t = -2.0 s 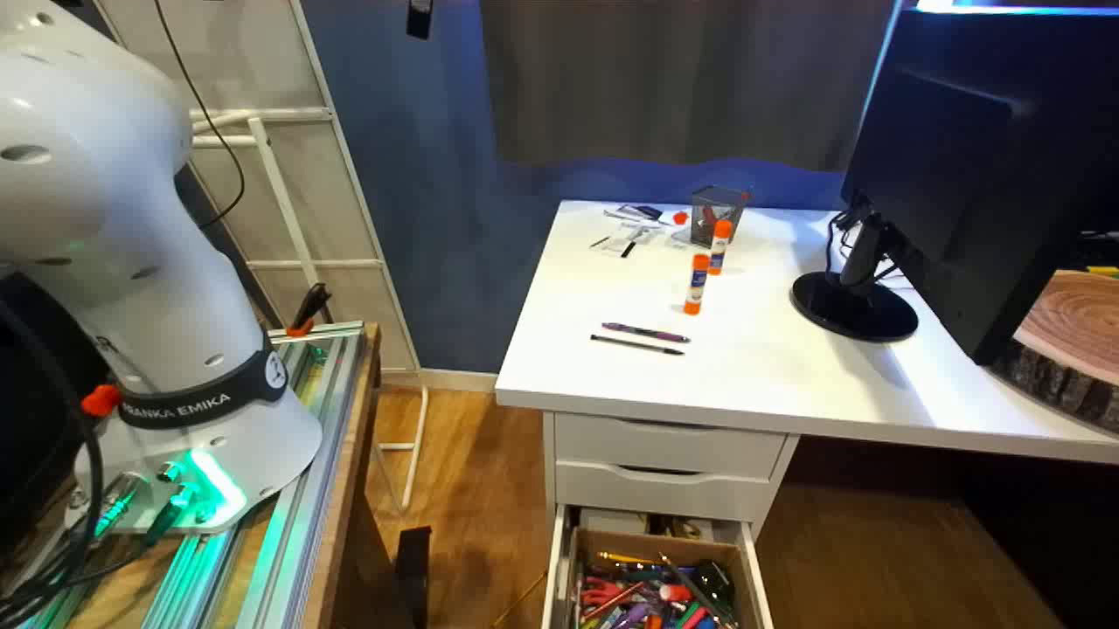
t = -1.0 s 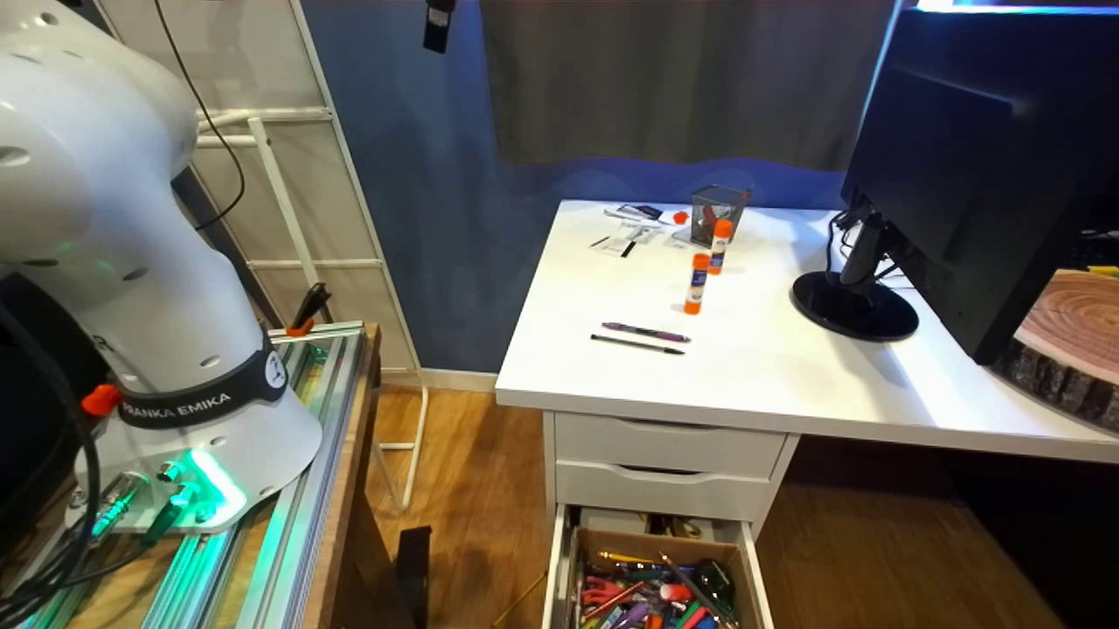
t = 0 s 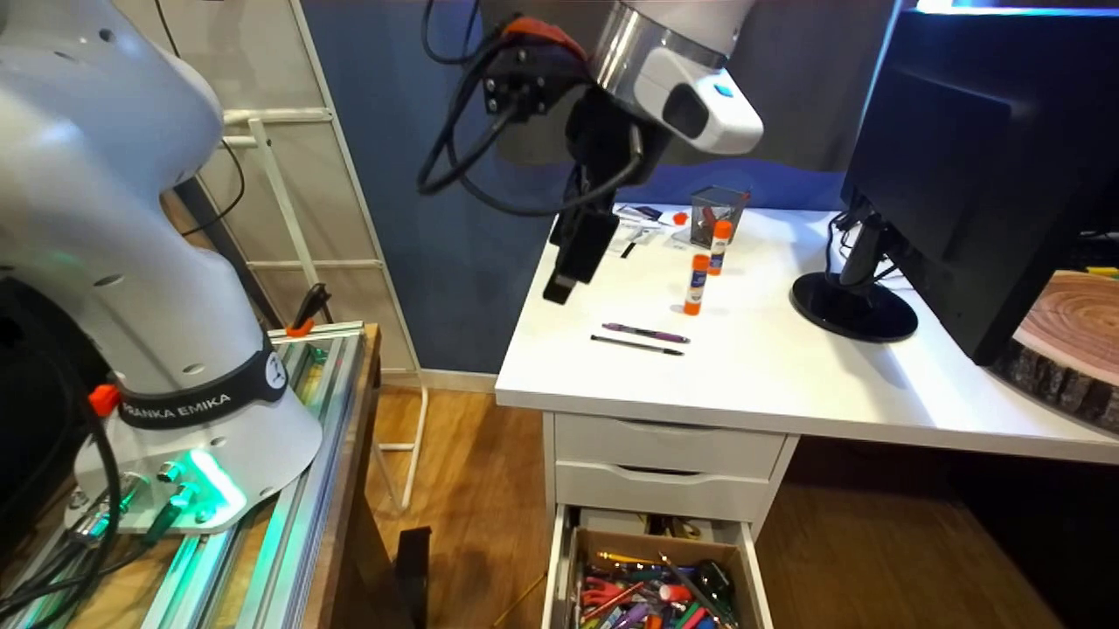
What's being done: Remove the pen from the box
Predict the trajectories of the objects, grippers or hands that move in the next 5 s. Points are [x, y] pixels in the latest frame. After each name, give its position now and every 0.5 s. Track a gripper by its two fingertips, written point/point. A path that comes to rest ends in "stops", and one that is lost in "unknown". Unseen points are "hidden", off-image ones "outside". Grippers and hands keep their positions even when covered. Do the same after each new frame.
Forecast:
gripper: [556, 302]/[561, 252] [603, 426]/[602, 369] [618, 454]/[616, 396] [633, 467]/[632, 408] [688, 580]/[686, 508] outside/[726, 563] outside/[729, 596] outside/[729, 600] outside/[729, 620] outside outside

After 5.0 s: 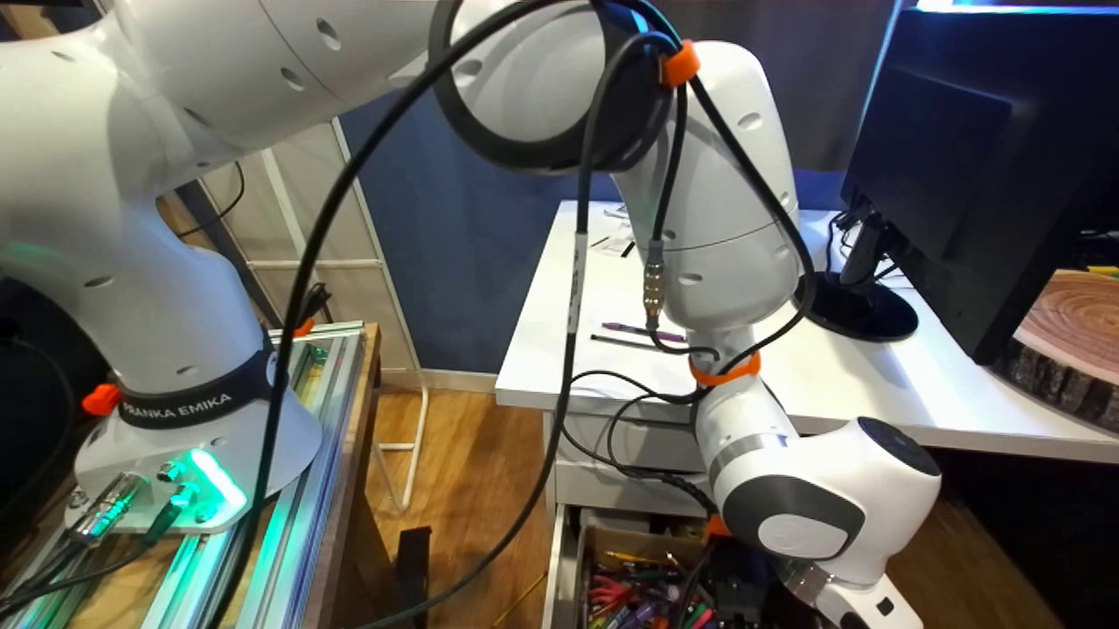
pen with pink cap: hidden hidden hidden hidden hidden hidden hidden [686, 502] [677, 435] [695, 370] [704, 306]
gripper: outside outside outside outside outside outside [711, 617]/[709, 606] [699, 504]/[695, 495] [692, 452]/[687, 444] [705, 424]/[699, 417] [719, 309]/[711, 306]

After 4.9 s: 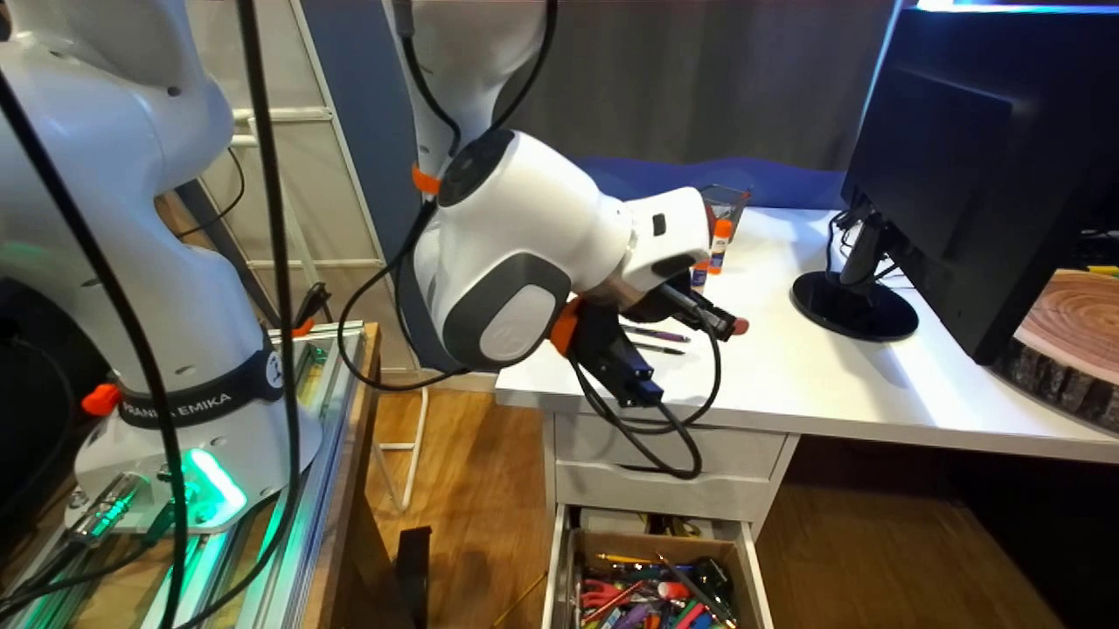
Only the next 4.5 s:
pen with pink cap: [708, 321] [697, 275] [702, 286] [697, 308] [685, 331] [672, 342] stops
gripper: [725, 333]/[717, 329] [712, 282]/[705, 279] [723, 294]/[715, 291] [723, 309]/[716, 306] [721, 317]/[704, 309] [723, 328]/[680, 308] [686, 314]/[637, 290] [629, 341]/[584, 309] [662, 359]/[616, 320] [684, 341]/[631, 303]

